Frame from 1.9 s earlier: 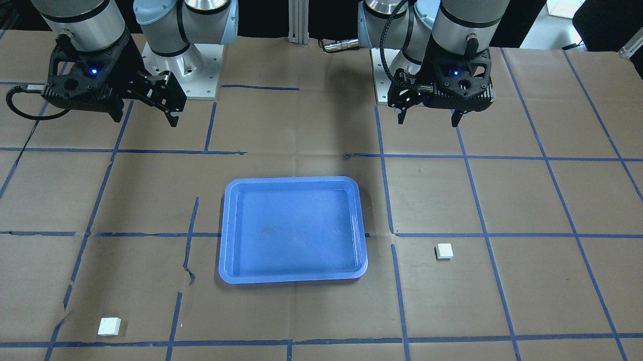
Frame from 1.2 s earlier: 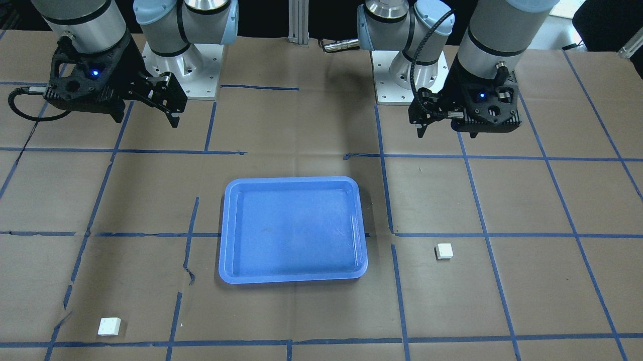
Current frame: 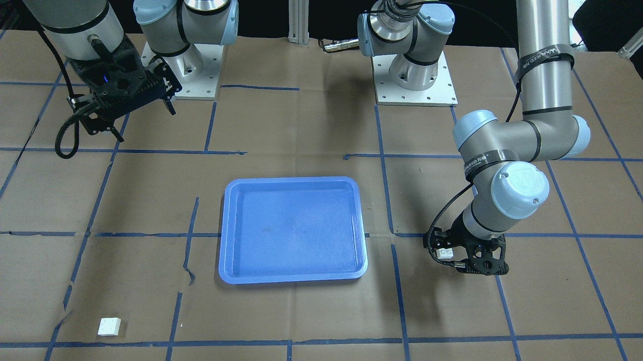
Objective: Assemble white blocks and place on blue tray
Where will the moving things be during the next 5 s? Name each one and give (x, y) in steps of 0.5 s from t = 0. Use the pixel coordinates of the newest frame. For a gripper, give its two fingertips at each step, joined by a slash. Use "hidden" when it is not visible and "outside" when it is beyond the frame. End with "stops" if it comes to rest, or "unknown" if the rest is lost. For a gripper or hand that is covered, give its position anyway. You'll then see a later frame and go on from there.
white block: (444, 251) (443, 252) (441, 254) (424, 251) (351, 233) (327, 230) (311, 228) (302, 227) stops
white block: (110, 326) (110, 326) (110, 326) (110, 326) (110, 326) (110, 326) (110, 326) (110, 326) (110, 326) (112, 322) (119, 309)
robot's left gripper: (470, 249)/(433, 247) (460, 252)/(429, 251) (451, 253)/(437, 252) (427, 255)/(412, 252) (347, 237)/(338, 227) (311, 224)/(308, 212) (301, 227)/(300, 215) (300, 233)/(299, 212) (310, 223)/(305, 190) (360, 163)/(345, 129) (408, 132)/(379, 101)
robot's right gripper: (171, 114)/(124, 138) (137, 134)/(104, 172) (82, 180)/(57, 226) (44, 246)/(26, 299) (62, 275)/(49, 328) (77, 287)/(63, 336) (96, 295)/(84, 341) (109, 299)/(99, 342) (114, 297)/(105, 339) (114, 309)/(108, 336) (110, 317)/(106, 334)

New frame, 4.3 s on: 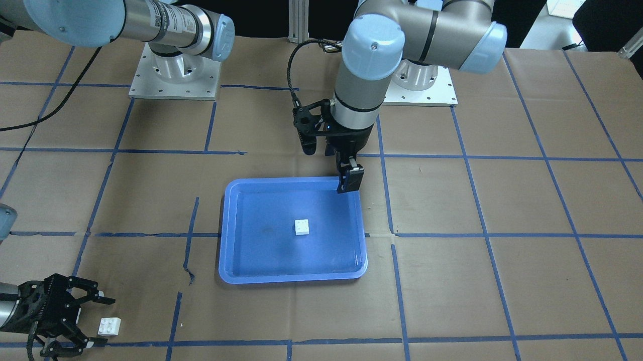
white block: (110, 326) (117, 313) (124, 301) (131, 288) (182, 266) (240, 243) (274, 230) (279, 229) (284, 227) (288, 226) (290, 226)
robot's left gripper: (342, 187)/(330, 152) (391, 136)/(368, 102) (436, 125)/(394, 101) (457, 109)/(408, 102) (461, 100)/(411, 98) (461, 98)/(411, 96) (461, 88)/(412, 86) stops
robot's right gripper: (114, 303)/(106, 339) (112, 316)/(108, 333) (100, 316)/(95, 334) (124, 286)/(120, 304) (184, 245)/(182, 260) (248, 233)/(245, 247) (280, 222)/(279, 235) (283, 223)/(282, 235) (286, 222)/(285, 234) (290, 220)/(289, 232) (292, 219)/(291, 230)

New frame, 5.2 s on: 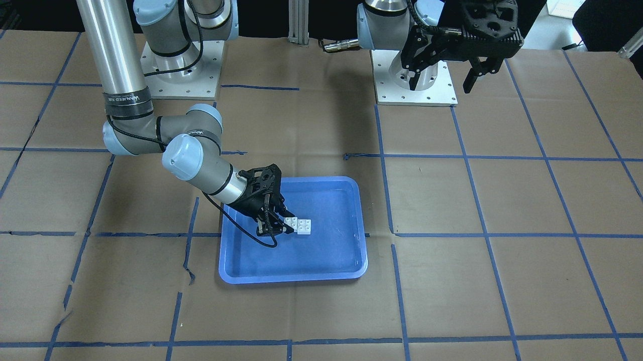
robot's right gripper: (292, 218)/(292, 230) (293, 219)/(292, 231) (293, 219)/(292, 231) (293, 219)/(292, 231) (293, 220)/(292, 232) (293, 219)/(292, 232) (293, 216)/(291, 235) (292, 216)/(288, 242) (280, 213)/(269, 248) (249, 199)/(221, 231) (205, 176)/(160, 189)

